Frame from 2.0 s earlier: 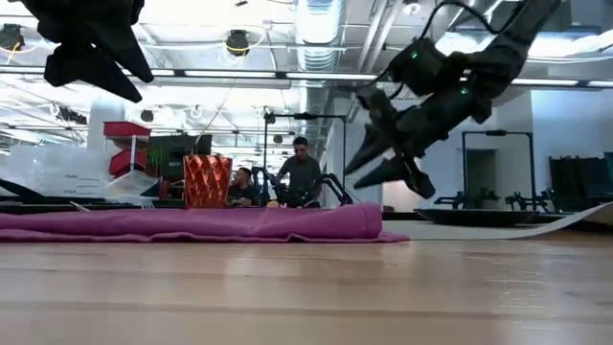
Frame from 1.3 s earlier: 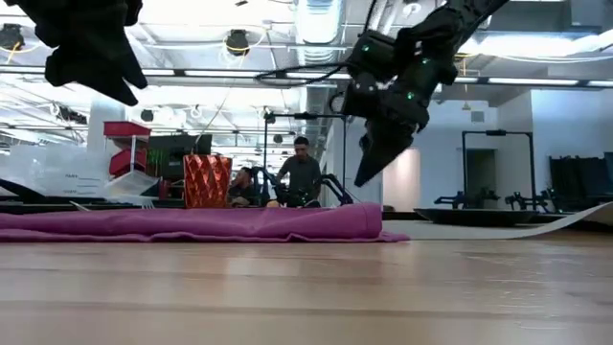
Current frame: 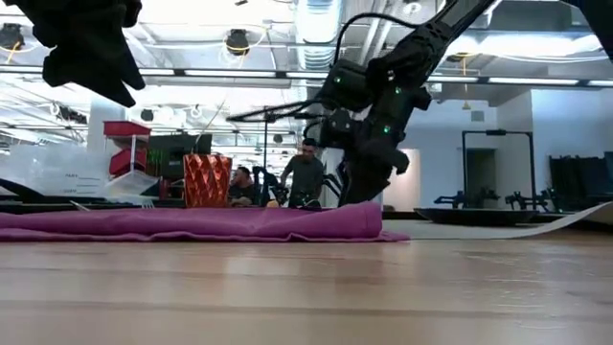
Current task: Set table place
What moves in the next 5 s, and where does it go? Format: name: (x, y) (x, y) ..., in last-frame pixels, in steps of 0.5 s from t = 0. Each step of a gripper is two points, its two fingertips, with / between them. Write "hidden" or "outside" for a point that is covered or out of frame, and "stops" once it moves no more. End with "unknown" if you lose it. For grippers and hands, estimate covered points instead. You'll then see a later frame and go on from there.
magenta cloth napkin: (201, 224) (203, 223) (207, 220) (208, 220) (208, 220) (227, 221) (245, 223) (245, 223) (262, 224) (286, 226) (284, 226)
light grey placemat: (450, 228) (450, 228) (450, 228) (450, 228) (450, 228) (450, 228) (450, 228) (450, 228) (458, 229) (469, 230) (469, 230)
left gripper: (143, 88)/(132, 105) (142, 88)/(132, 106) (141, 88)/(130, 106) (121, 116)/(111, 131) (77, 187)/(69, 191) (108, 205)/(93, 223) (185, 160)/(170, 197) (210, 145)/(202, 172) (173, 207)/(165, 211) (145, 216)/(139, 216) (125, 201)/(112, 198)
right gripper: (339, 211)/(348, 213) (339, 204)/(345, 205) (342, 201)/(348, 202) (345, 203)/(351, 204) (345, 202)/(351, 203) (349, 198)/(355, 199) (348, 185)/(355, 189) (349, 186)/(357, 192) (385, 190)/(391, 192) (372, 165)/(378, 166) (294, 183)/(301, 185)

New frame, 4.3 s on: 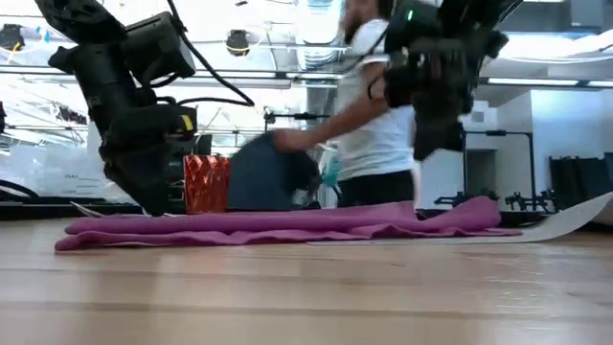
magenta cloth napkin: (287, 225) (284, 226) (284, 226) (284, 227) (272, 227) (266, 227) (265, 227) (263, 228) (261, 229) stops
left gripper: (161, 215)/(155, 215) (128, 212)/(119, 210) (127, 194)/(111, 190) (150, 212)/(142, 211) (168, 217)/(160, 217) (176, 217)/(166, 217) (177, 217)/(167, 217) (177, 217)/(168, 217) (178, 217)/(169, 217) (178, 214)/(170, 214) (179, 209)/(171, 209)
right gripper: (415, 159)/(421, 160) (317, 175)/(324, 176) (271, 194)/(278, 197) (271, 211)/(279, 213) (298, 166)/(306, 168) (286, 163)/(294, 164) (256, 187)/(264, 189) (246, 201)/(254, 203) (236, 214)/(244, 217) (235, 196)/(243, 199) (240, 158)/(249, 160)

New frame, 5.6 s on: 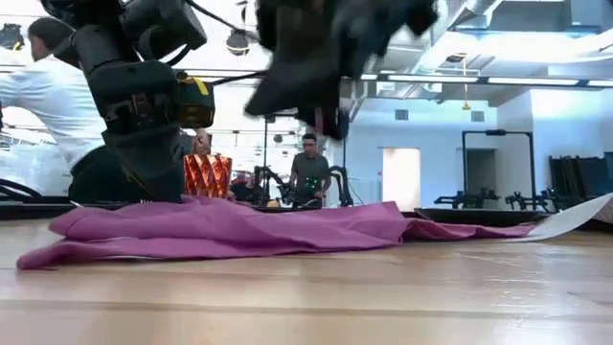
magenta cloth napkin: (254, 230) (247, 224) (241, 219) (239, 228) (239, 237) (211, 247) (166, 263) (163, 267) stops
light grey placemat: (469, 230) (467, 230) (465, 231) (463, 231) (462, 231) stops
left gripper: (179, 203)/(171, 204) (180, 189)/(173, 190) (182, 175)/(175, 176) (135, 186)/(128, 186) (108, 203)/(99, 202) (71, 222)/(66, 220) (43, 211)/(41, 212) (151, 153)/(143, 153) (128, 195)/(118, 195) (258, 165)/(251, 168) (261, 155)/(256, 172)
right gripper: (246, 112)/(255, 114) (262, 153)/(270, 155) (278, 193)/(286, 195) (272, 194)/(279, 196) (284, 164)/(291, 166) (353, 133)/(360, 135) (400, 143)/(407, 145) (364, 147)/(374, 151) (355, 174)/(364, 178) (363, 167)/(376, 176) (393, 152)/(412, 176)

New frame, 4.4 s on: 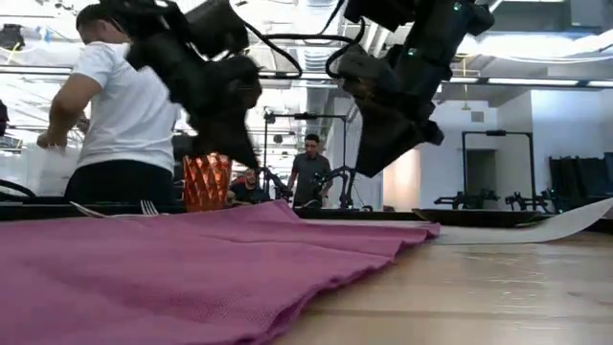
left gripper: (258, 169)/(251, 169) (258, 149)/(253, 168) (277, 178)/(270, 188) (280, 205)/(268, 210) (280, 204)/(269, 210) (285, 199)/(277, 207) (287, 202)/(280, 207) (284, 207)/(276, 209) (275, 206)/(267, 210) (275, 204)/(267, 209) (281, 205)/(273, 208)
right gripper: (357, 172)/(369, 176) (387, 149)/(404, 172) (420, 162)/(442, 190) (443, 166)/(463, 199) (443, 168)/(462, 200) (444, 172)/(463, 201) (446, 174)/(466, 204) (443, 173)/(466, 205) (440, 170)/(465, 205) stops

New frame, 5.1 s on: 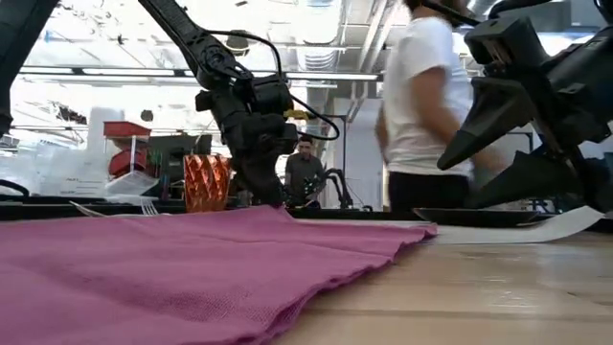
magenta cloth napkin: (163, 269) (165, 263) (163, 264) (163, 261) (163, 258) (163, 254) (162, 250) (162, 248) (169, 247) (170, 246) (182, 231)
left gripper: (282, 205)/(275, 208) (277, 176)/(270, 178) (273, 171)/(266, 172) (270, 161)/(264, 163) (268, 151)/(262, 153) (270, 142)/(264, 144) (274, 136)/(267, 138) (271, 135)/(265, 137) (267, 138)/(261, 139) (263, 140)/(258, 142) (239, 105)/(232, 106)
right gripper: (440, 168)/(465, 205) (409, 183)/(431, 219) (392, 183)/(418, 203) (384, 173)/(403, 195) (376, 164)/(387, 187) (354, 166)/(360, 188) (321, 179)/(327, 196) (319, 185)/(326, 194) (360, 193)/(367, 195) (354, 183)/(361, 184) (358, 132)/(365, 132)

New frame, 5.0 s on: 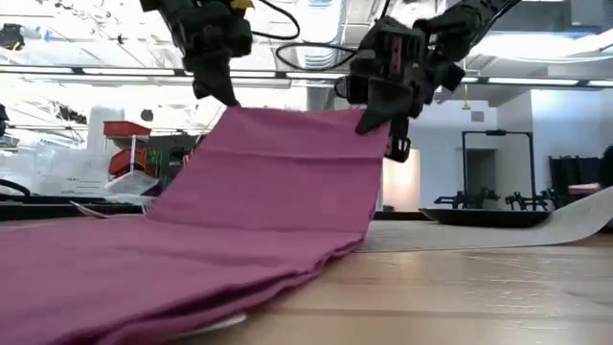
magenta cloth napkin: (182, 231) (187, 223) (172, 221) (156, 219) (161, 240) (170, 266) (172, 271) (172, 272) (173, 274) (179, 273) (188, 273)
left gripper: (239, 105)/(232, 106) (196, 85)/(189, 86) (109, 74)/(103, 77) (22, 62)/(17, 67) outside outside outside (118, 184)/(110, 184) (106, 231)/(100, 231) (30, 217)/(29, 217) (109, 211)/(102, 211)
right gripper: (358, 132)/(365, 132) (339, 73)/(346, 74) (272, 64)/(278, 62) (205, 55)/(211, 50) (165, 32)/(172, 29) (131, 5)/(140, 5) (107, 97)/(118, 99) (239, 209)/(256, 218) (286, 204)/(299, 208) (350, 116)/(360, 120) (448, 64)/(456, 66)

